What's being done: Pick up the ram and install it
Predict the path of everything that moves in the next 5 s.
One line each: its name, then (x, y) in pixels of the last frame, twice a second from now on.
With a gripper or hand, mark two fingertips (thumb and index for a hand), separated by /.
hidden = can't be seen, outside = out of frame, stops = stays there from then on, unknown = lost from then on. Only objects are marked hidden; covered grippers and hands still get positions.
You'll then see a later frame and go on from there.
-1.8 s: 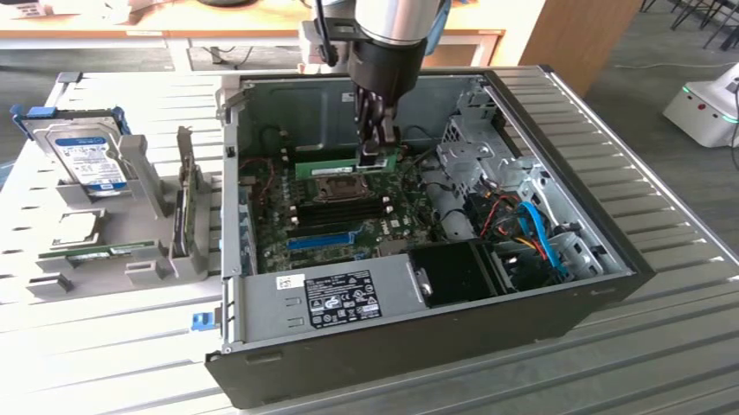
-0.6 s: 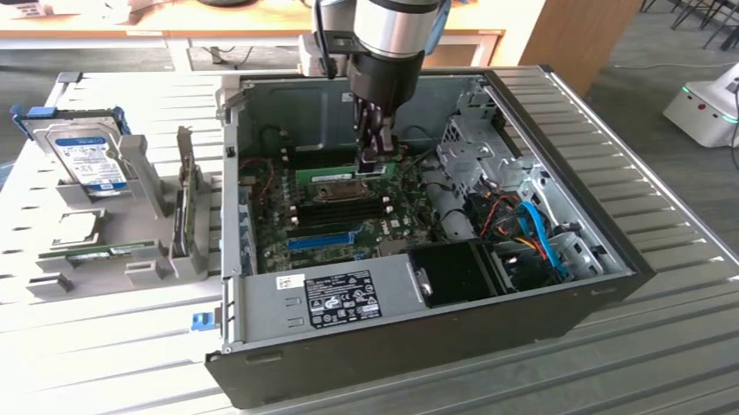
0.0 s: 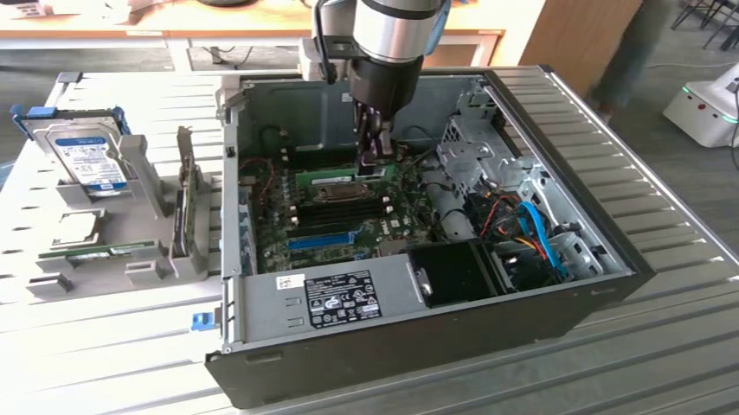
green RAM stick: (344, 176) (344, 180) (344, 182) (344, 184) (344, 187) (344, 189) (343, 192) (343, 194) (343, 197) stops
robot gripper: (366, 175)/(365, 169) (365, 178)/(364, 172) (365, 180)/(364, 175) (365, 183)/(364, 178) (365, 186)/(363, 180) (364, 188)/(363, 182) (364, 190)/(363, 184) (364, 192)/(363, 186) (363, 195)/(362, 189) stops
hand on the right: outside outside outside (678, 48)/(684, 61) (630, 45)/(632, 58) (583, 42)/(580, 55) (535, 39)/(528, 51) (488, 35)/(476, 48) (475, 46)/(460, 58) (476, 59)/(457, 69) (476, 60)/(458, 69)

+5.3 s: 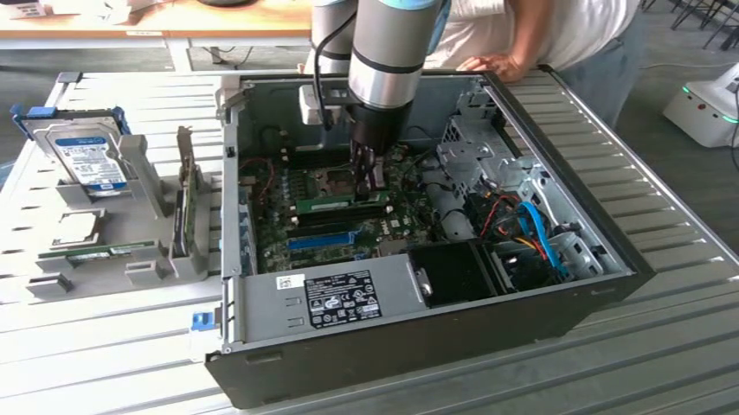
hand on the right: (477, 60)/(458, 69) (477, 60)/(458, 69) (477, 60)/(458, 69) (477, 60)/(458, 69) (477, 60)/(458, 69) (527, 63)/(513, 72) (591, 68)/(580, 76) (654, 72)/(648, 80) (717, 76)/(716, 84) (708, 81)/(708, 91) (700, 85)/(701, 99)

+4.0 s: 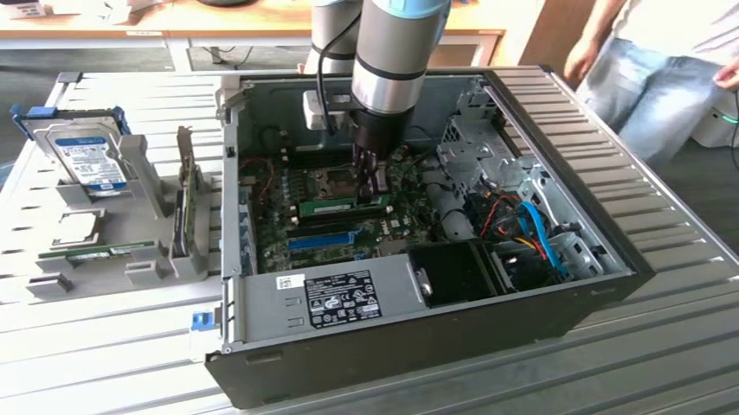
hand on the right: (717, 76)/(716, 84) (708, 81)/(708, 91) (700, 85)/(701, 99) (691, 90)/(693, 106) (682, 95)/(686, 113) (704, 186)/(710, 197) outside outside outside outside outside

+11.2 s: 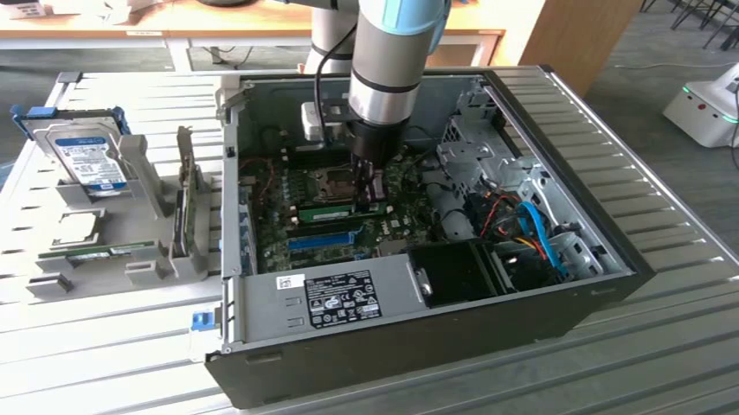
robot gripper: (361, 212)/(360, 203) (362, 211)/(361, 201) (362, 209)/(361, 200) (362, 208)/(361, 199) (363, 207)/(361, 197) (363, 204)/(362, 194) (364, 201)/(363, 191) (365, 198)/(364, 188) (366, 194)/(365, 185) (366, 190)/(365, 181) (366, 187)/(365, 178)

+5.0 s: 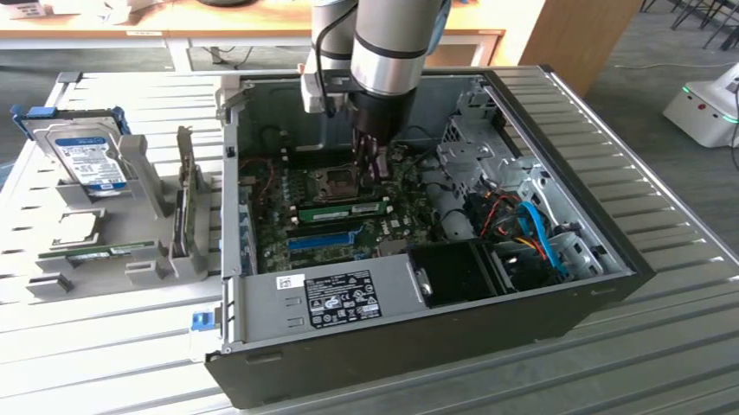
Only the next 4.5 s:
robot gripper: (366, 187)/(365, 178) (367, 183)/(366, 174) (367, 180)/(366, 171) (368, 177)/(367, 167) (369, 173)/(368, 164) (370, 169)/(368, 159) (371, 165)/(369, 155) (371, 161)/(370, 152) (372, 157)/(371, 148) (373, 153)/(372, 144)

